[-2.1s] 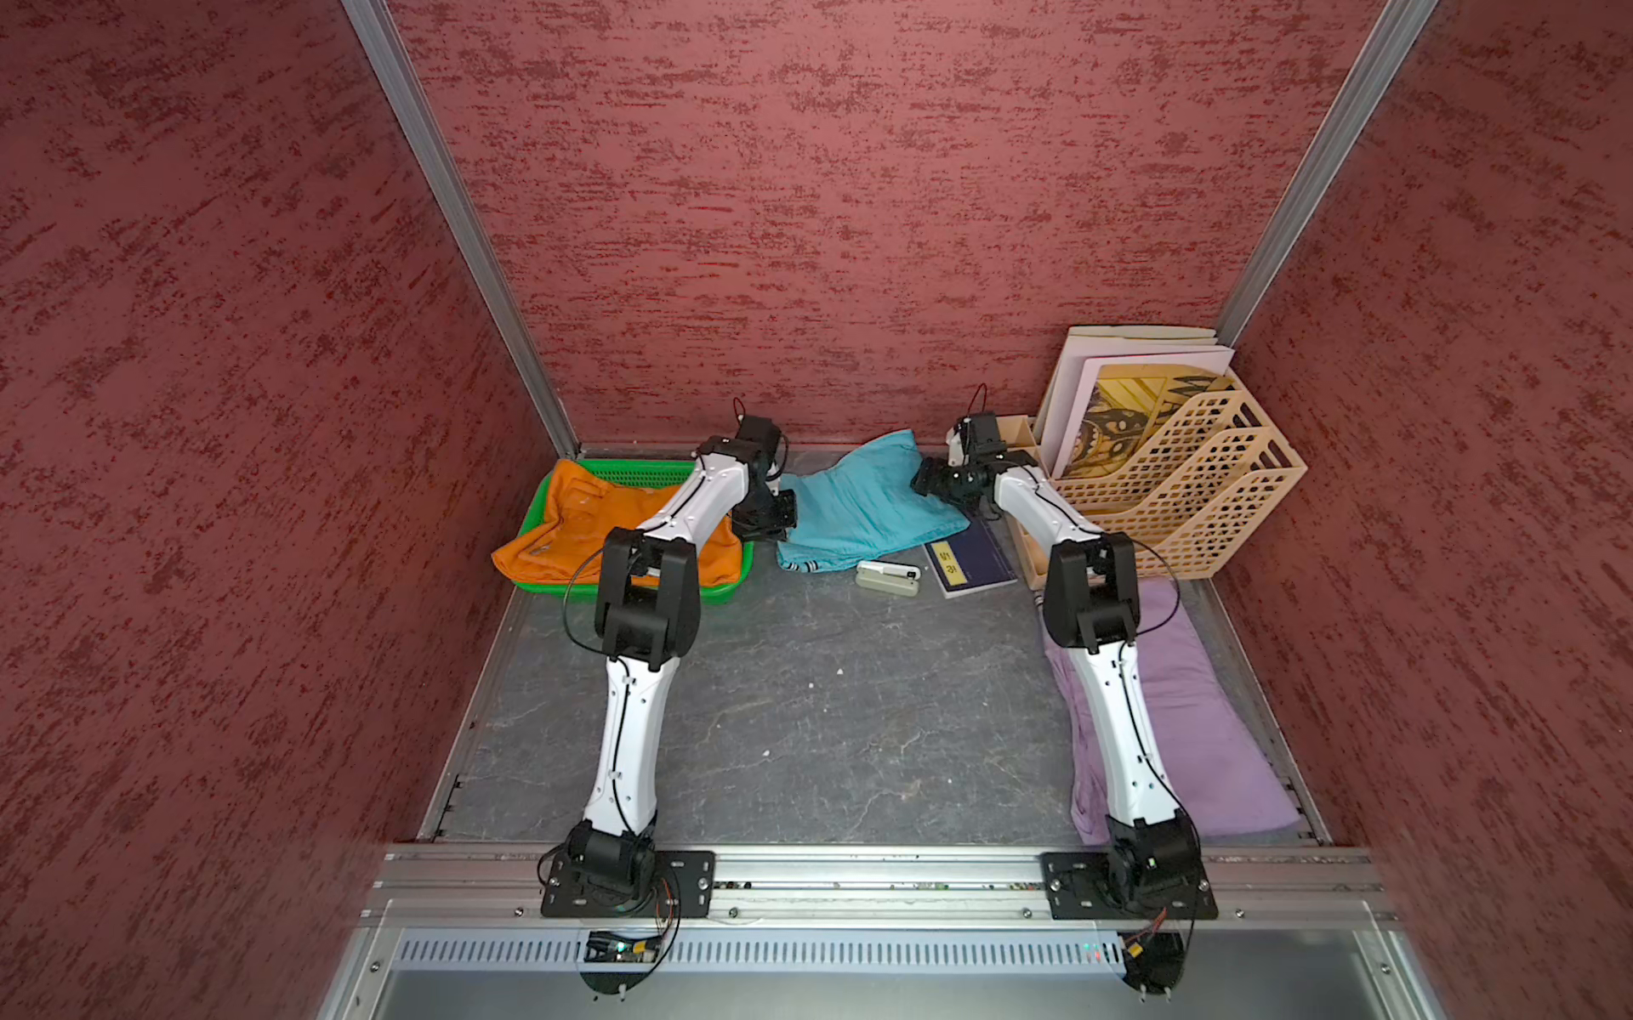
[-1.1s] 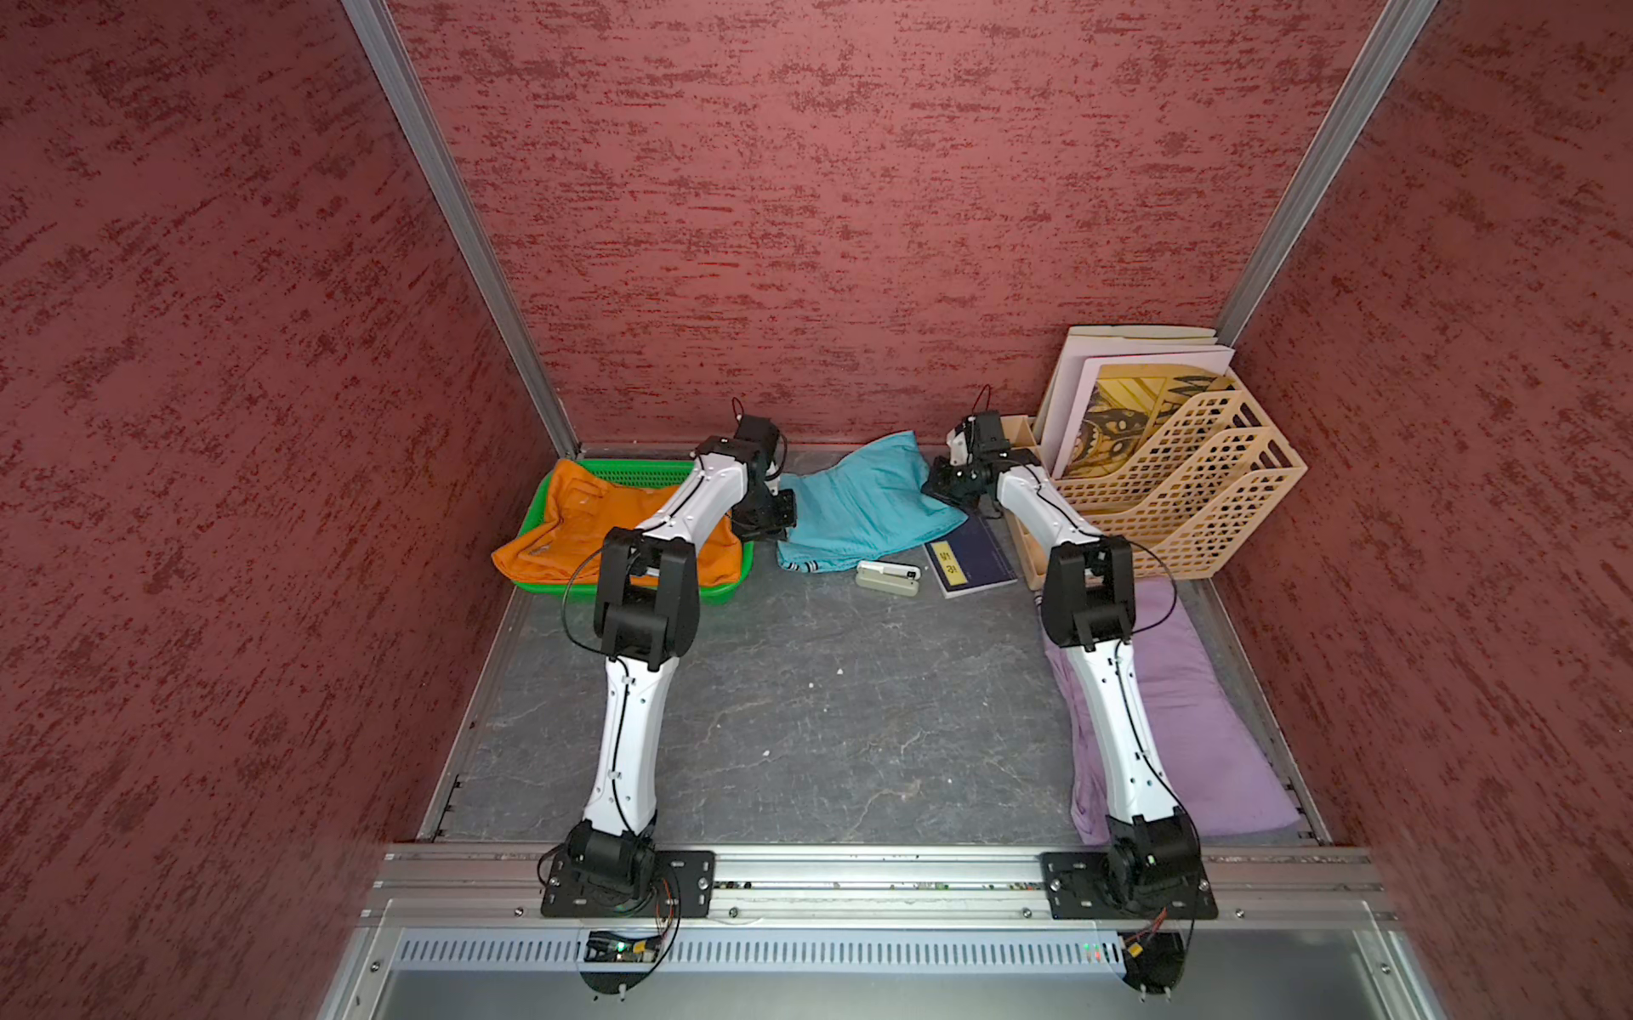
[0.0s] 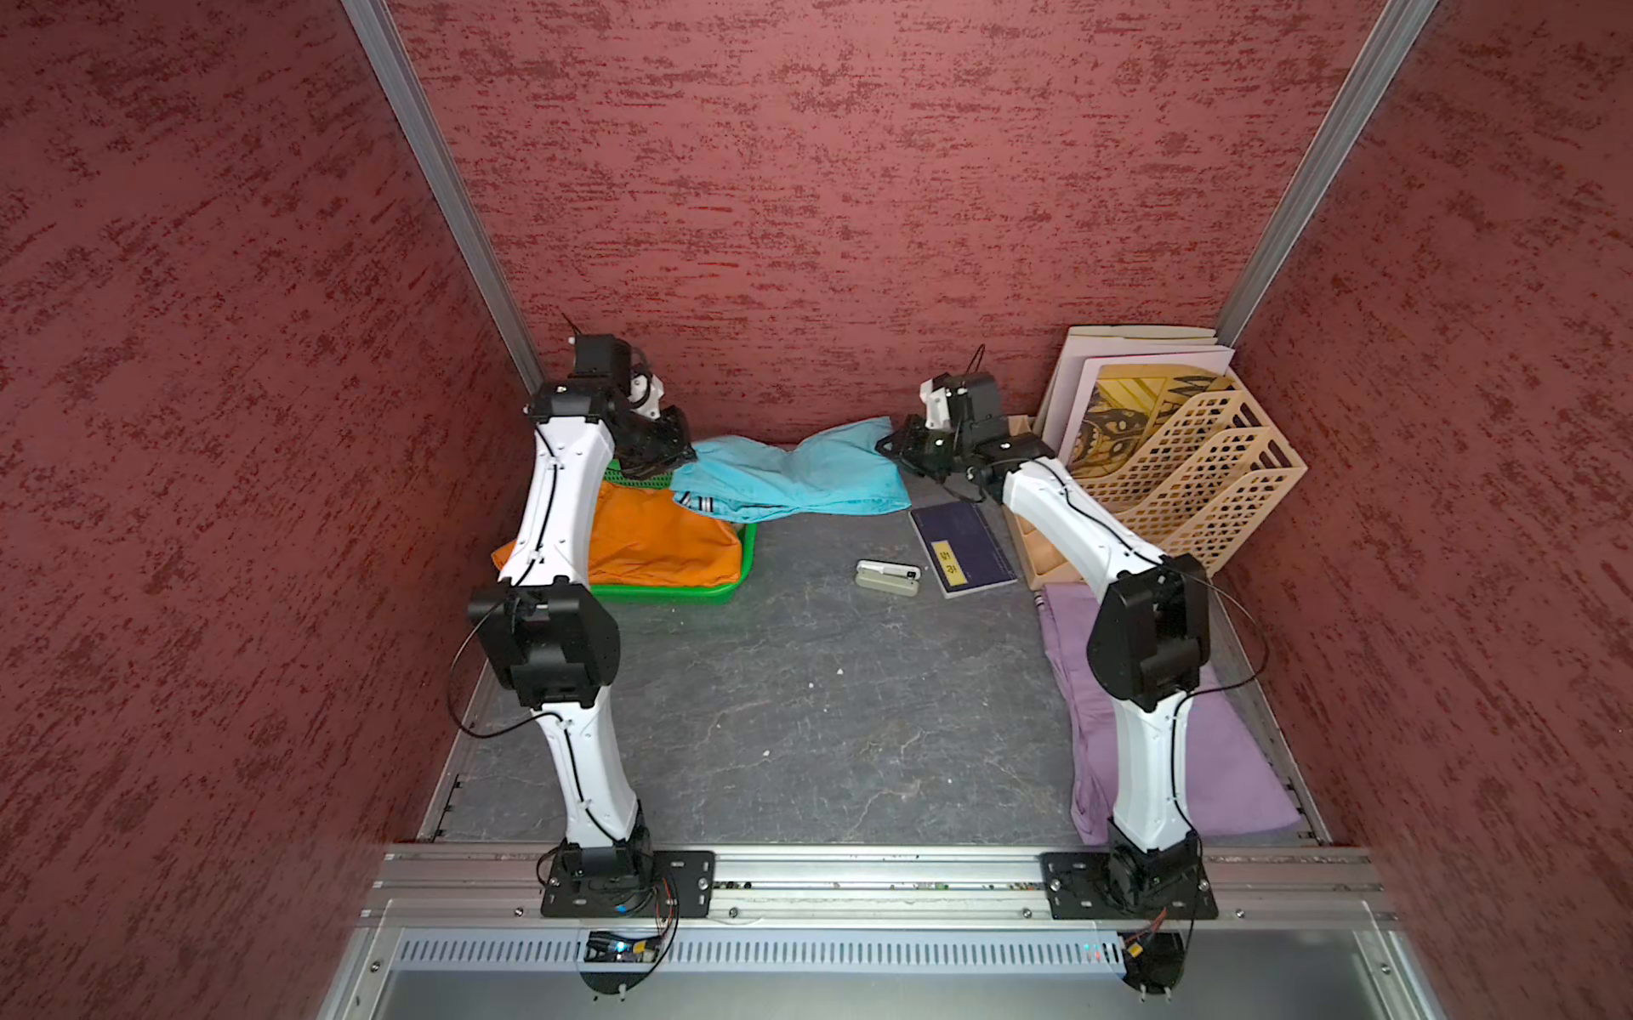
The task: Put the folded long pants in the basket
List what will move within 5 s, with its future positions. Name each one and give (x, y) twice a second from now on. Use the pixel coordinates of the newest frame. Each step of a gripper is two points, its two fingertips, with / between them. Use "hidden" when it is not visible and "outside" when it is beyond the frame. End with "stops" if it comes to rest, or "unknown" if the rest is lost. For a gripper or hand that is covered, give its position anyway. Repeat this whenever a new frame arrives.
teal folded pants: (793, 474) (694, 482) (630, 523) (666, 535) (747, 531) (759, 534) (756, 537) stops
green plastic basket: (638, 528) (638, 528) (638, 528) (646, 530) (735, 545) (753, 548) stops
orange folded cloth: (617, 530) (617, 530) (617, 530) (636, 533) (729, 550) (748, 553) stops
robot's left gripper: (689, 456)/(691, 455) (598, 456)/(600, 454) (546, 484)/(548, 482) (581, 512)/(582, 510) (666, 518)/(668, 516) (659, 513)/(660, 511) (655, 560)/(657, 559) (645, 556)/(647, 554) (634, 572)/(652, 554) (616, 511)/(638, 491) (642, 524)/(661, 505)
robot's right gripper: (881, 445)/(883, 447) (781, 454)/(784, 455) (721, 502)/(723, 503) (761, 536)/(763, 537) (858, 524)/(860, 525) (833, 466)/(836, 467) (841, 523)/(843, 524) (844, 513)/(846, 515) (843, 521)/(865, 531) (841, 456)/(865, 465) (844, 471)/(866, 477)

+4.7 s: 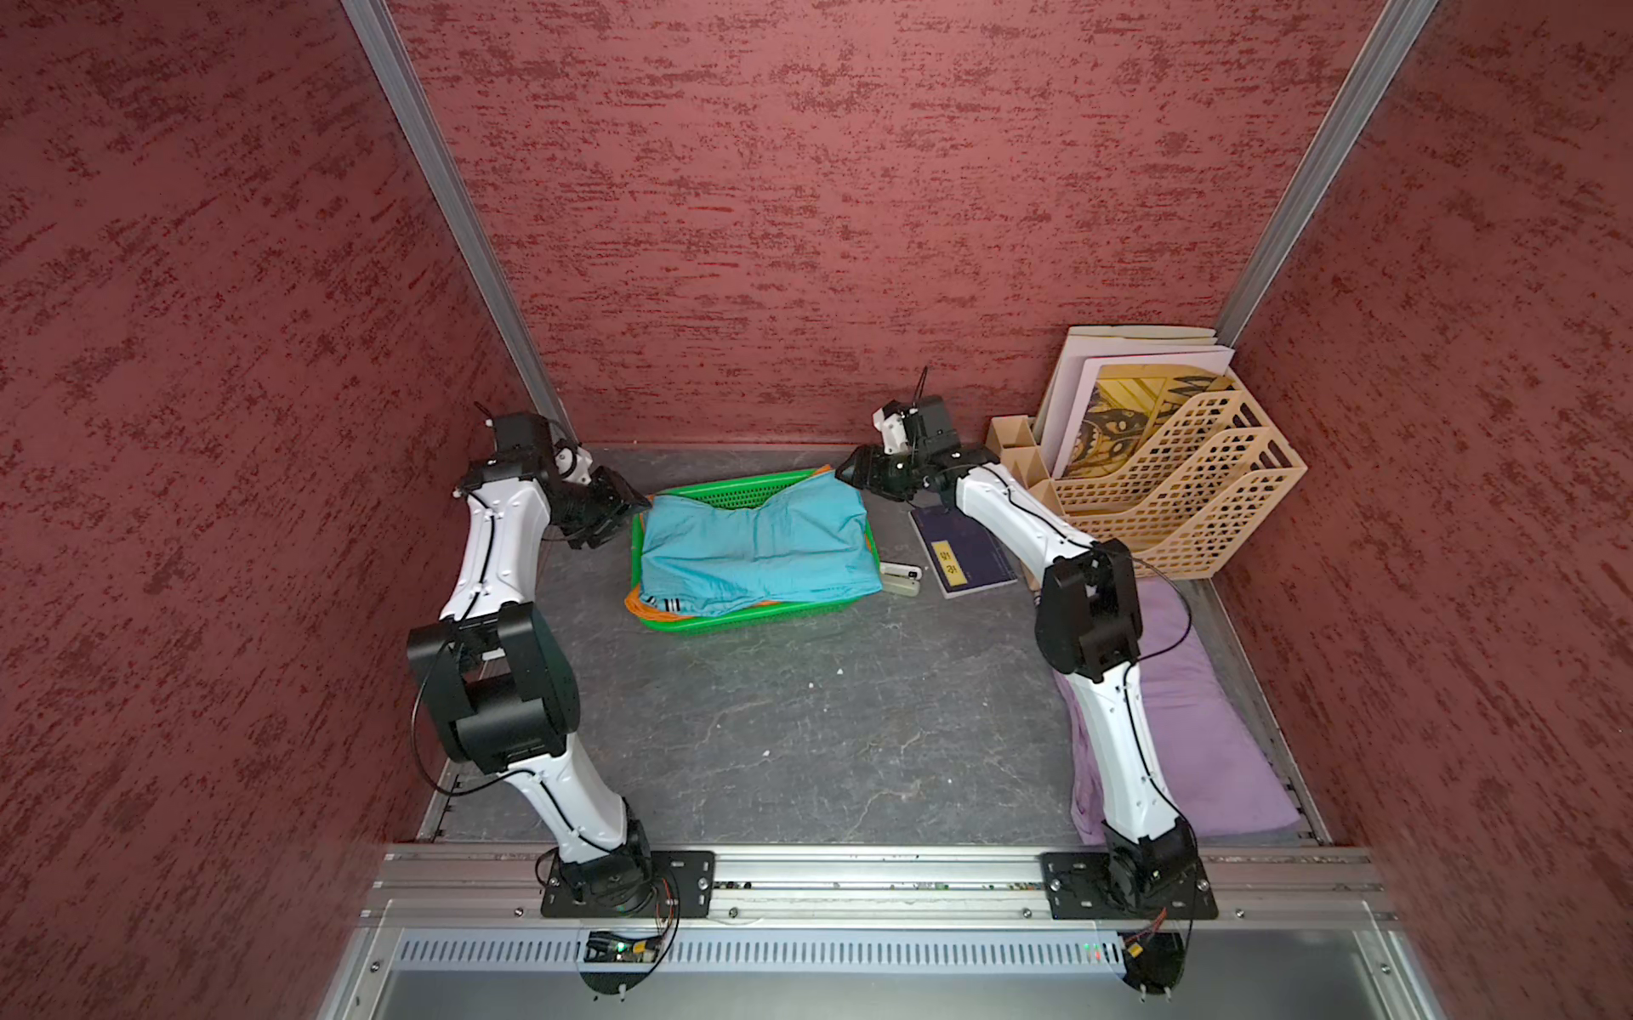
purple folded pants: (1166, 717) (1166, 717) (1166, 717) (1166, 717) (1166, 717) (1166, 717) (1131, 724) (1057, 735) (1001, 736) (949, 746) (926, 762)
robot's left gripper: (628, 524)/(649, 504) (647, 522)/(665, 503) (670, 518)/(681, 505) (701, 531)/(710, 523) (639, 519)/(661, 500) (834, 619)/(863, 619) (863, 650)/(894, 655) (857, 635)/(890, 640) (834, 616)/(866, 618) (795, 655)/(830, 651) (768, 736)/(803, 725)
robot's right gripper: (841, 471)/(865, 479) (845, 474)/(861, 479) (839, 460)/(840, 461) (845, 467)/(854, 471) (904, 436)/(933, 446) (1055, 616)/(1093, 632) (1039, 622)/(1072, 637) (929, 707)/(959, 709) (945, 668)/(970, 672) (848, 728)/(866, 720) (868, 706)/(892, 700)

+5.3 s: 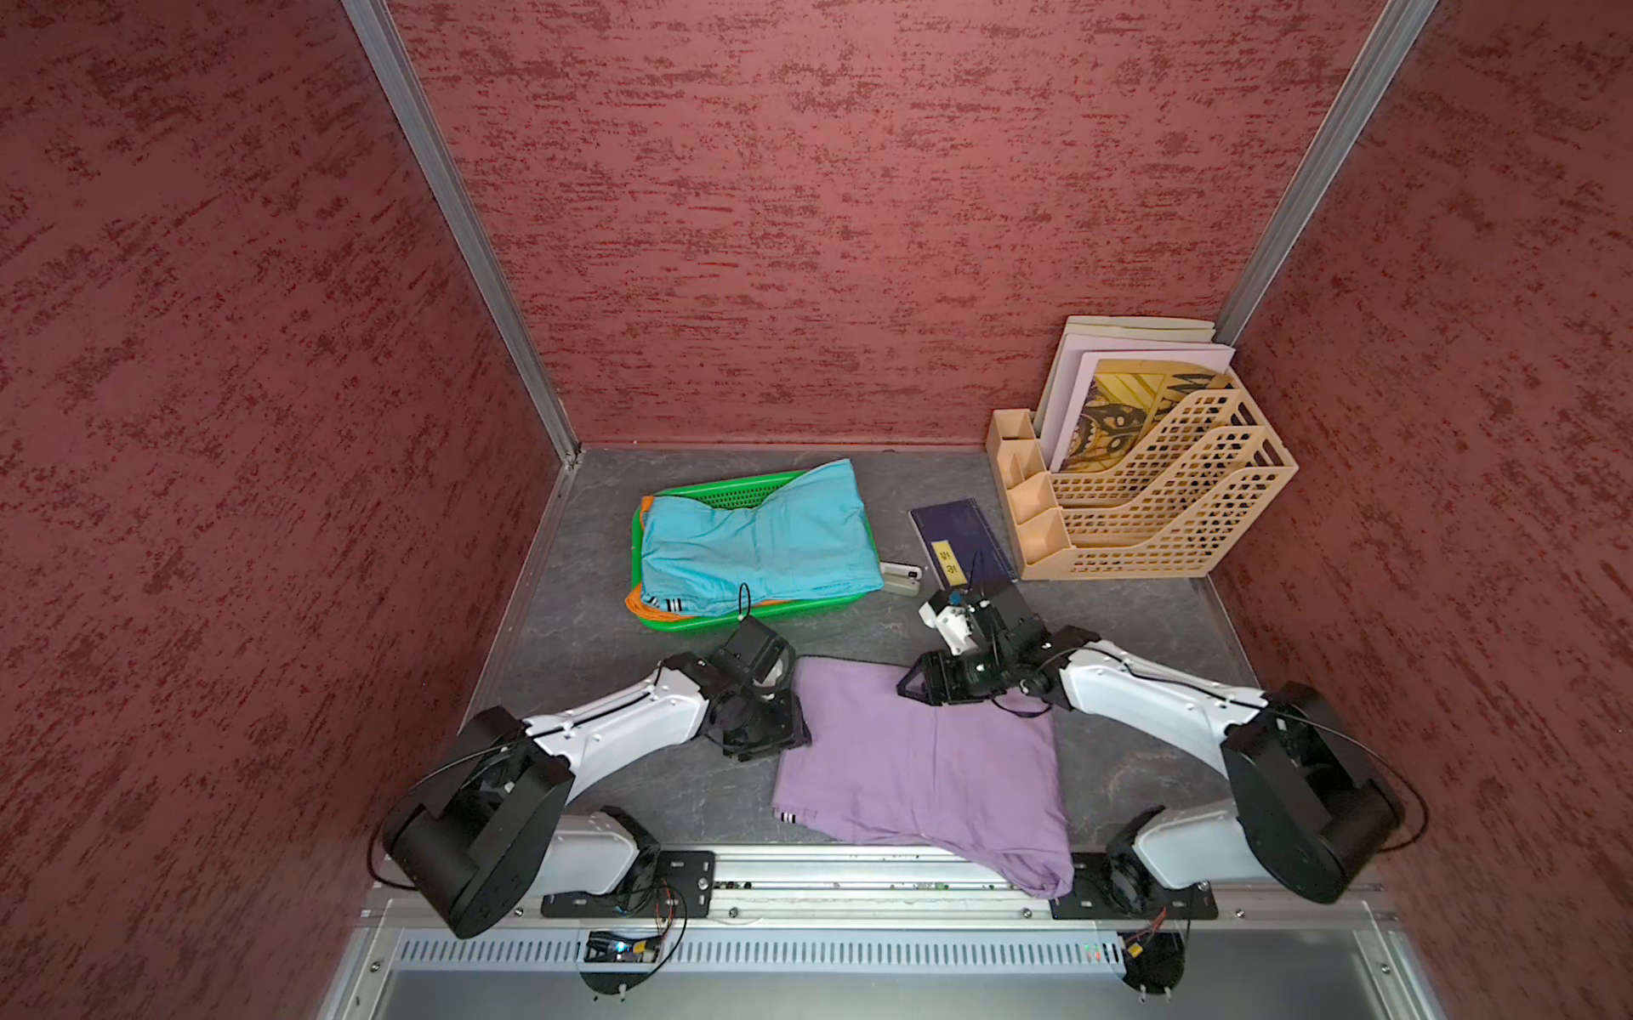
purple folded pants: (926, 762) (910, 755) (855, 737) (868, 729) (904, 706) (904, 709) (896, 681) (855, 597) (771, 508) (755, 528) (760, 535)
robot's left gripper: (780, 749)/(809, 742) (778, 726)/(779, 726) (732, 726)/(734, 726) (730, 730)/(745, 721) (776, 735)/(810, 720) (792, 727)/(795, 726) (774, 698)/(779, 697) (729, 583)/(734, 581) (659, 529)/(664, 526) (650, 542)/(654, 538) (641, 561)/(667, 532)
robot's right gripper: (898, 691)/(922, 690) (960, 641)/(986, 649) (970, 697)/(999, 714) (970, 707)/(970, 708) (994, 674)/(995, 675) (994, 674)/(995, 674) (995, 650)/(996, 650) (978, 516)/(979, 516) (862, 454)/(863, 454) (846, 475)/(848, 476) (848, 488)/(860, 494)

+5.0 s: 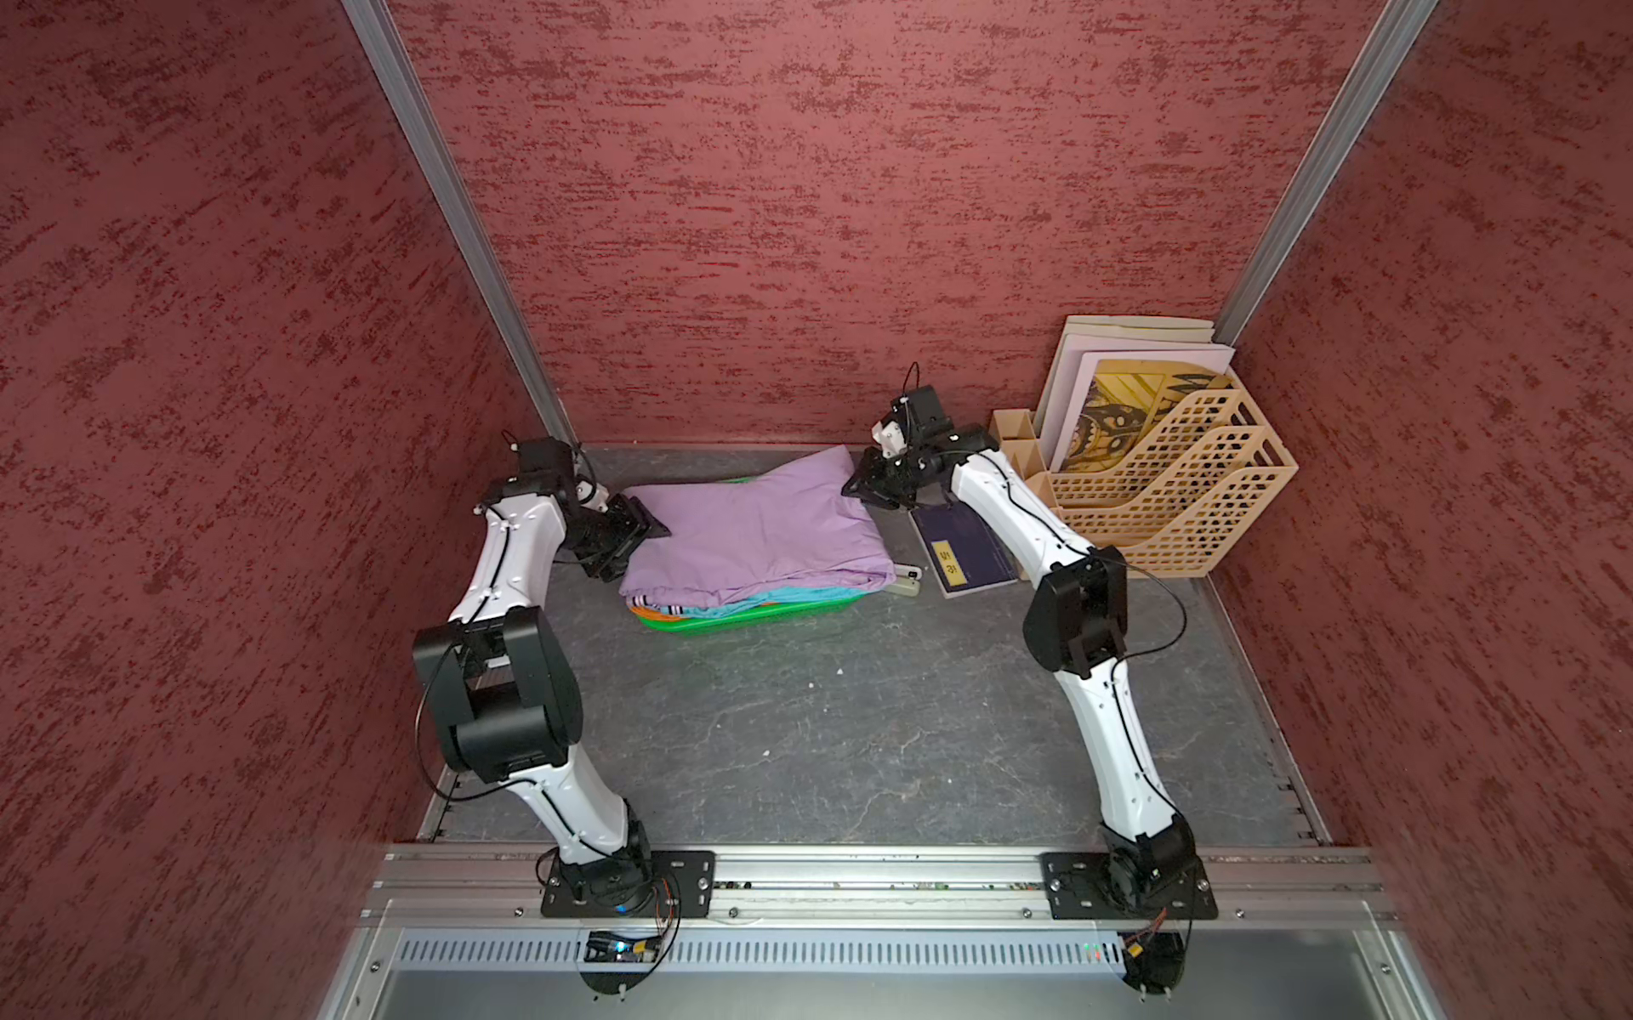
robot's left gripper: (641, 561)/(667, 532) (583, 539)/(622, 498) (722, 551)/(725, 548) (670, 579)/(672, 576) (686, 492)/(689, 487) (659, 517)/(665, 504) (592, 555)/(617, 516) (603, 620)/(665, 595) (621, 578)/(683, 566) (631, 562)/(691, 555) (631, 562)/(691, 555)
robot's right gripper: (848, 488)/(860, 494) (864, 456)/(899, 469) (805, 540)/(815, 546) (870, 545)/(872, 547) (808, 454)/(810, 457) (829, 466)/(832, 471) (883, 455)/(901, 470) (1004, 596)/(1066, 602) (1060, 592)/(1125, 601) (1055, 561)/(1117, 569) (1052, 562)/(1113, 570)

